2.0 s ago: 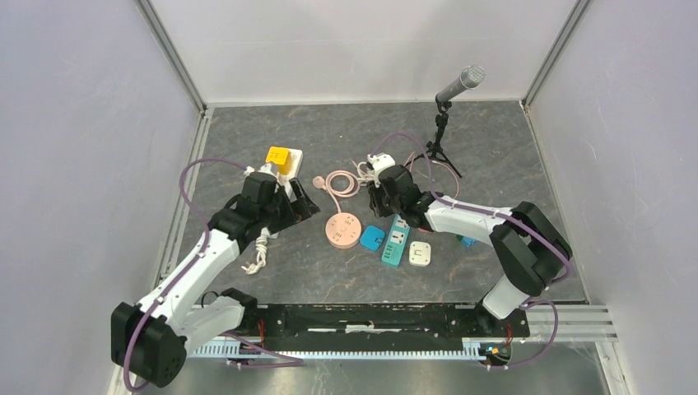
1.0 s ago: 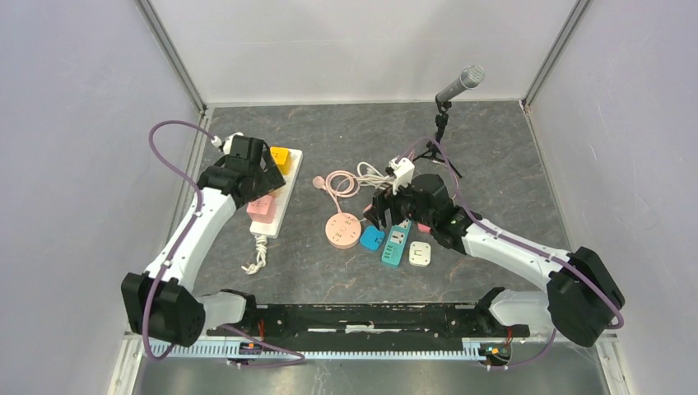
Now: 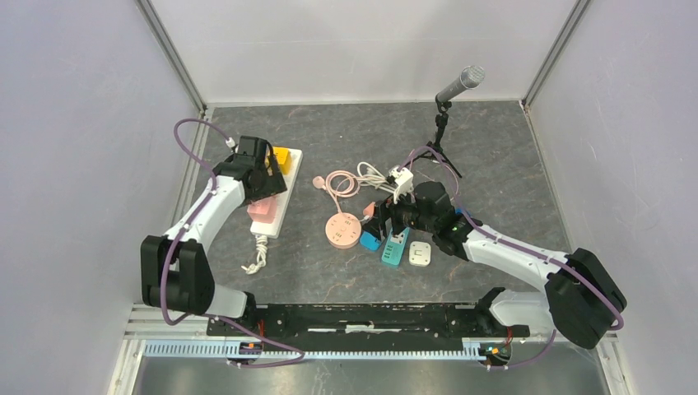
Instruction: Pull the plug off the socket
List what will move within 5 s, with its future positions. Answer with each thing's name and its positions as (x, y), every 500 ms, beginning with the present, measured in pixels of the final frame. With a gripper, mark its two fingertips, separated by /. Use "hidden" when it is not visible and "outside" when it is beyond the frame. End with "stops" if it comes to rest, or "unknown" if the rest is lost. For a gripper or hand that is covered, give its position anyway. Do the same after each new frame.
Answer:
white power strip: (276, 193) (283, 189) (284, 189) (284, 189) (285, 189) (301, 195) stops
pink cube plug: (262, 208) (281, 205) (280, 205) (279, 205) hidden hidden (304, 209) stops
tan cube plug: hidden hidden hidden (276, 180) hidden (293, 187) stops
yellow cube plug: (278, 159) (274, 157) (273, 157) (273, 157) (274, 158) (287, 165) stops
robot's left gripper: (254, 201)/(281, 192) (267, 199)/(294, 188) (244, 190)/(274, 175) (221, 193)/(250, 174) (221, 202)/(247, 182) (242, 207)/(266, 188) (277, 207)/(294, 191) (289, 200)/(297, 191) stops
robot's right gripper: (363, 226)/(379, 212) (362, 225)/(378, 212) (324, 228)/(345, 210) (266, 215)/(292, 198) (272, 208)/(291, 197) (296, 219)/(314, 207) (295, 225)/(318, 208) (299, 221)/(316, 208) stops

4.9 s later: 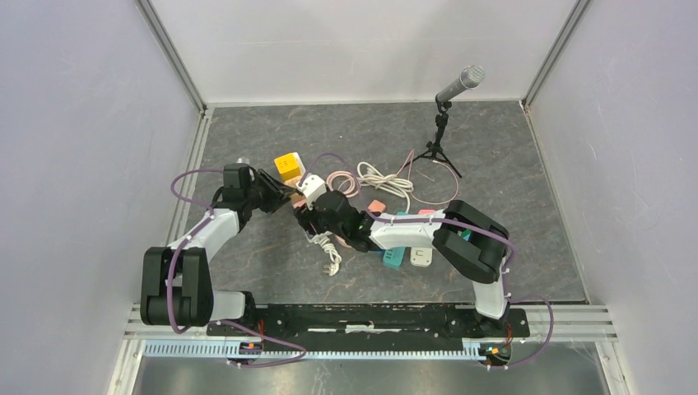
pink cube plug: (305, 206) (305, 204) (302, 198) (316, 203) (347, 191) (342, 170) (332, 158) (326, 153) (321, 149) stops
robot's left gripper: (288, 198)/(293, 191) (288, 197)/(292, 192) (287, 197)/(292, 191) (279, 208)/(292, 192) (266, 204)/(286, 186) (255, 207)/(277, 189) (253, 206)/(276, 187) (261, 205)/(283, 187) (263, 204)/(286, 186) (277, 198)/(303, 185) (282, 191)/(306, 179)
robot's right gripper: (299, 221)/(315, 206) (298, 217)/(315, 203) (296, 209)/(312, 194) (310, 215)/(326, 201) (340, 201)/(358, 190) (337, 178)/(355, 170) (326, 162)/(343, 157) (329, 157)/(347, 155) (331, 160)/(351, 157) (330, 175)/(345, 166) (325, 194)/(330, 191)

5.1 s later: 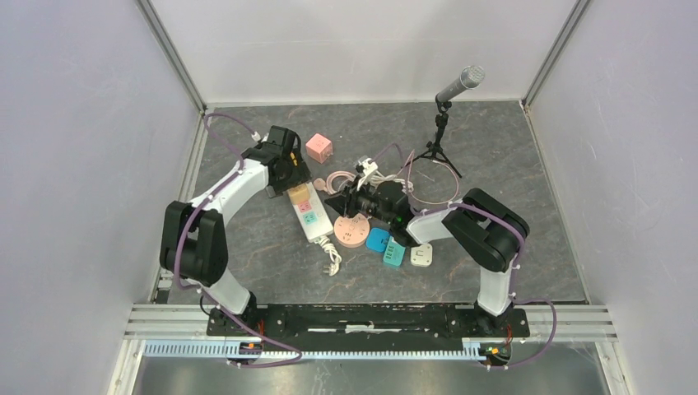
tan cube plug: (298, 191) (298, 191) (297, 194) (298, 197) (298, 196) (292, 202) (267, 224) (263, 228) (264, 228) (263, 222) (263, 222)
robot's left gripper: (283, 192)/(306, 181) (287, 193)/(308, 185) (288, 194)/(306, 187) (289, 198)/(308, 193) (289, 196)/(308, 192) (288, 190)/(307, 185) (254, 228)/(274, 221) (253, 245)/(273, 239) (254, 244)/(283, 237) (262, 206)/(292, 196) (277, 168)/(305, 159)
robot's right gripper: (325, 200)/(329, 197) (317, 210)/(324, 205) (317, 215)/(327, 210) (312, 221)/(321, 216) (312, 221)/(321, 216) (313, 221)/(321, 216) (313, 222)/(322, 217) (313, 222)/(322, 217) (312, 222)/(322, 216) stops

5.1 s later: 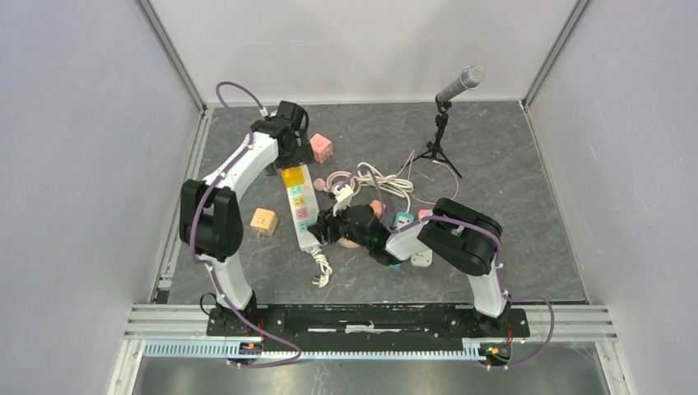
robot's left gripper: (278, 172)/(306, 164) (280, 175)/(303, 169) (284, 177)/(302, 171) (286, 179)/(304, 174) (285, 176)/(304, 172) (286, 175)/(305, 173) (278, 180)/(297, 177) (281, 182)/(300, 177) (278, 177)/(298, 174) (279, 182)/(298, 179) (275, 184)/(295, 180)

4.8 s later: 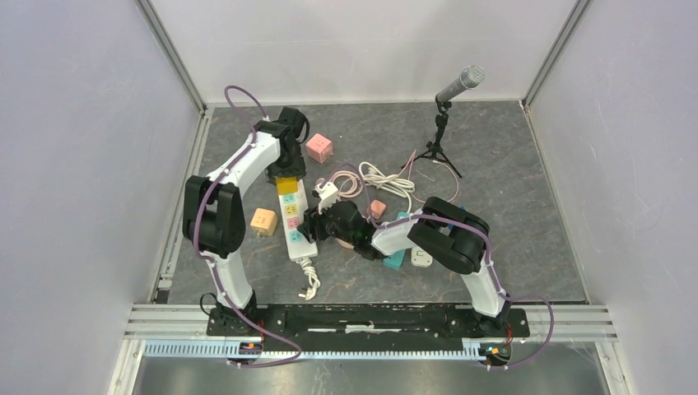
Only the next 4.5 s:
yellow cube plug: (286, 182) (280, 185) (265, 187) (250, 189) (242, 196) (248, 197) (258, 192) stops
robot's left gripper: (277, 183)/(296, 179) (272, 188)/(291, 182) (272, 184)/(291, 178) (239, 177)/(259, 170) (233, 197)/(252, 193) (237, 201)/(260, 195) (241, 179)/(270, 169) (234, 200)/(265, 187) (205, 218)/(237, 207) (185, 217)/(220, 204)
robot's right gripper: (299, 227)/(313, 217) (297, 231)/(309, 222) (295, 227)/(306, 220) (295, 226)/(306, 220) (296, 226)/(307, 220) (296, 227)/(307, 220) (299, 234)/(313, 225) (331, 214)/(357, 195) (433, 192)/(472, 182) (507, 179)/(550, 182)

